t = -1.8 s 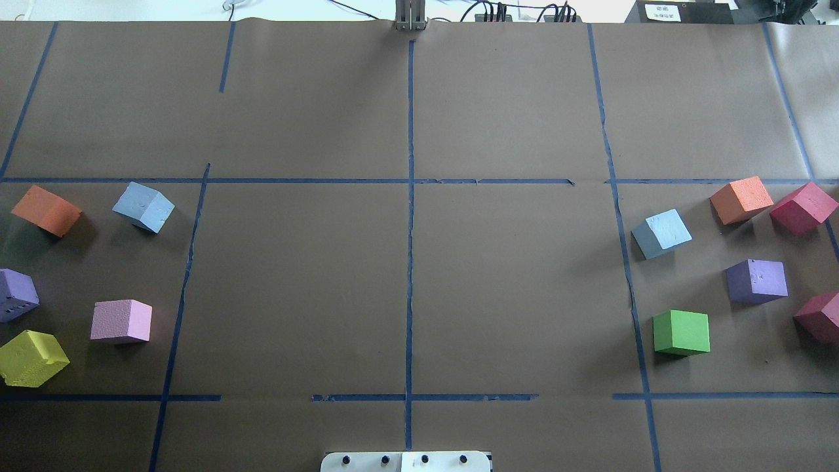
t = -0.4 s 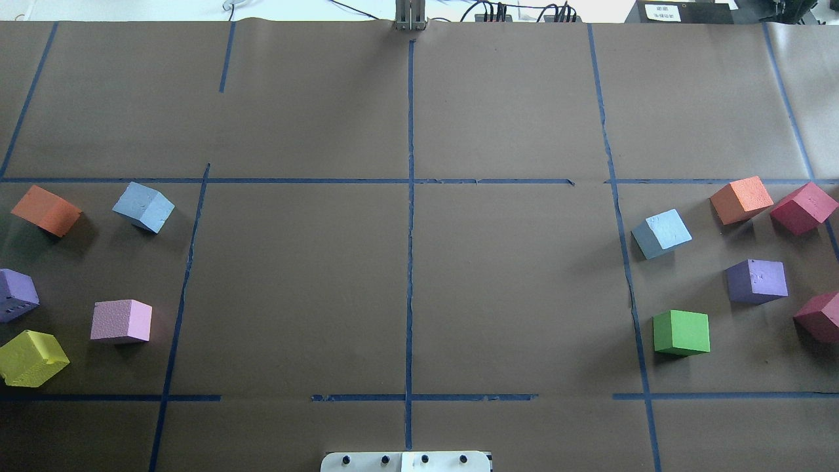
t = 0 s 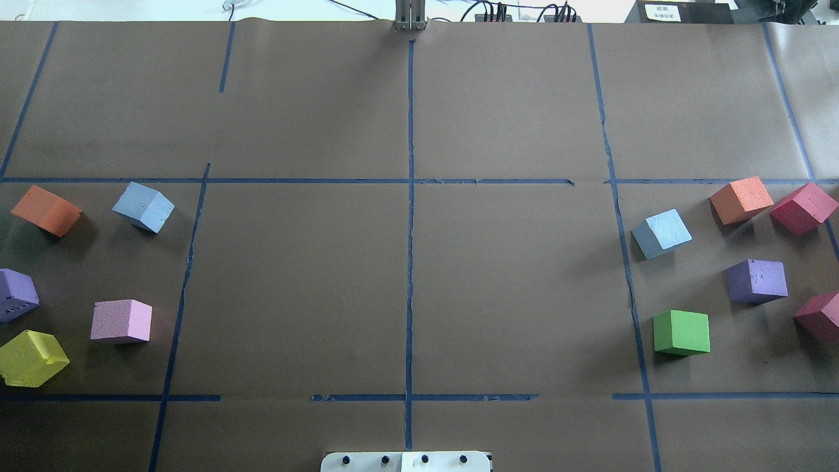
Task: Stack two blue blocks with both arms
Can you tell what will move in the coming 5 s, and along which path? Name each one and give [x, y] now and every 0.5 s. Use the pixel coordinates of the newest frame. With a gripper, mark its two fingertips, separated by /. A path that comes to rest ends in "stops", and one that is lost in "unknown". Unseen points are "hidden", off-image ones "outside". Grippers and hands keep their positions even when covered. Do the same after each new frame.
robot's right gripper: outside [750, 216]/[794, 212] [687, 212]/[734, 206] [653, 210]/[700, 201] [643, 224]/[688, 213] [631, 227]/[676, 215] [631, 227]/[674, 216] [631, 222]/[675, 210] [644, 227]/[689, 215] [642, 236]/[685, 225] [642, 242]/[676, 232]

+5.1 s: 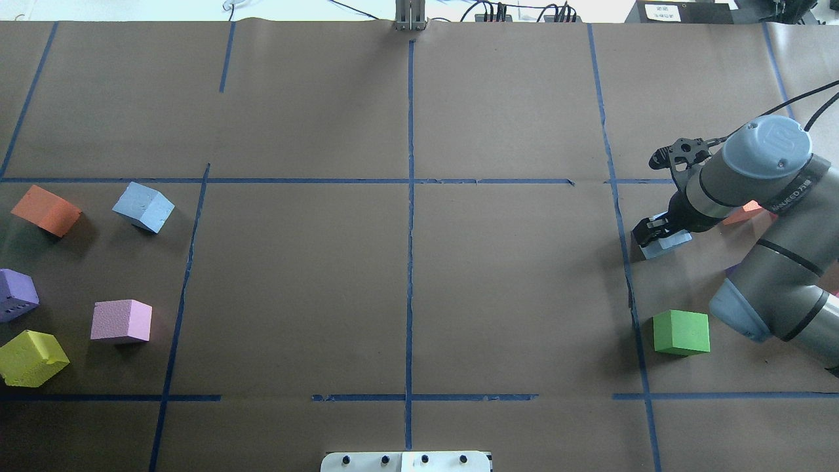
light blue block: [662, 233] [563, 221] [474, 235] [422, 244] [410, 248] [401, 248] stops
robot's left gripper: outside outside outside outside outside outside outside [10, 187]/[49, 206] [98, 188]/[136, 207] [116, 194]/[155, 213] [124, 198]/[164, 217]
robot's right gripper: [640, 241]/[669, 232] [540, 221]/[568, 219] [433, 232]/[462, 237] [405, 244]/[433, 249] [395, 249]/[422, 253] [380, 252]/[422, 254] [407, 218]/[460, 224] [529, 200]/[583, 210] [650, 187]/[702, 193] [670, 190]/[722, 194] [671, 190]/[723, 195]

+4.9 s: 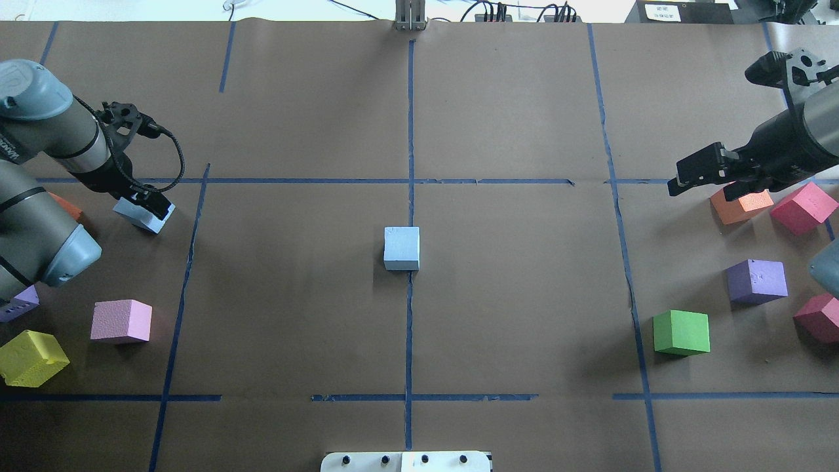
light blue block: [143, 207] [143, 207] [211, 204] [288, 201] [357, 204] [398, 219] [397, 233] stops
robot's left gripper: [127, 199]/[166, 218] [123, 198]/[162, 217] [136, 204]/[163, 217] [218, 191]/[242, 196] [351, 201]/[379, 203] [385, 221]/[413, 224] [386, 236]/[414, 238] [390, 244]/[418, 246] [393, 246]/[421, 248] [388, 246]/[421, 248] [383, 235]/[436, 238]
robot's right gripper: [671, 190]/[722, 195] [671, 191]/[723, 195] [672, 191]/[723, 195] [696, 191]/[748, 195] [719, 192]/[771, 193] stops

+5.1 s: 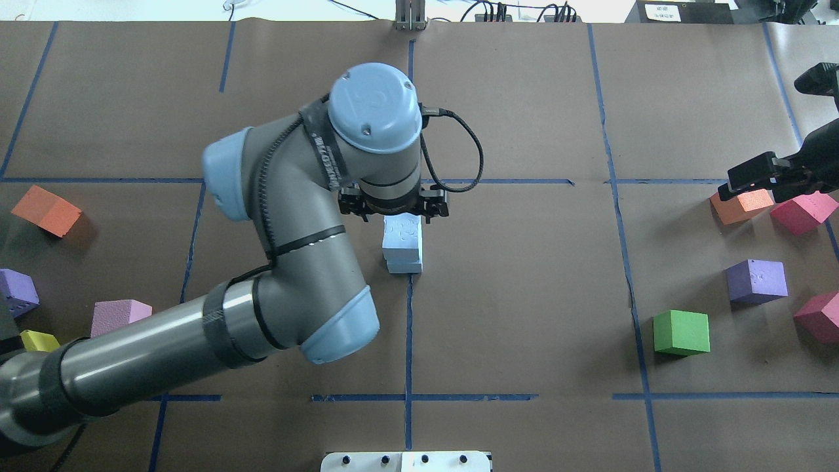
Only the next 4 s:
robot's left gripper: [377, 223]/[432, 225] [281, 189]/[343, 190] [119, 156]/[177, 167] outside outside outside outside outside outside
robot's right gripper: [722, 195]/[773, 196] [731, 197]/[781, 197] [777, 179]/[827, 178] outside outside outside stops

